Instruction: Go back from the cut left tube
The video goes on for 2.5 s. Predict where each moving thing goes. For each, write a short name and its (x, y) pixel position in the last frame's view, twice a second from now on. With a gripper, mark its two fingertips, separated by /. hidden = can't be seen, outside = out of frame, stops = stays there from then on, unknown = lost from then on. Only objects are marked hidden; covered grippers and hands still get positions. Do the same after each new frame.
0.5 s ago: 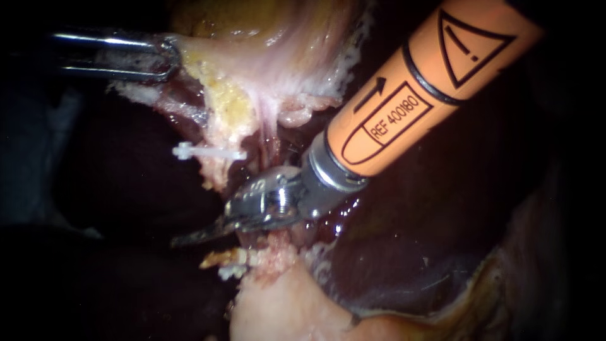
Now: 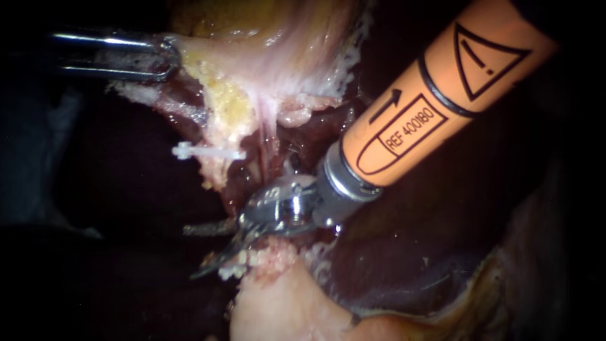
yellowish gallbladder with clipped duct: (260, 64) (260, 64) (263, 64) (270, 64) (276, 64) (280, 64)
left gripper: (180, 47)/(177, 72) (179, 47)/(176, 72) (185, 50)/(182, 74) (200, 55)/(196, 79) (215, 61)/(211, 85) (223, 64)/(220, 88)
right gripper: (183, 230)/(190, 278) (257, 209)/(258, 265) (312, 194)/(310, 254) (337, 188)/(339, 247) (361, 181)/(367, 239) (376, 177)/(383, 235)

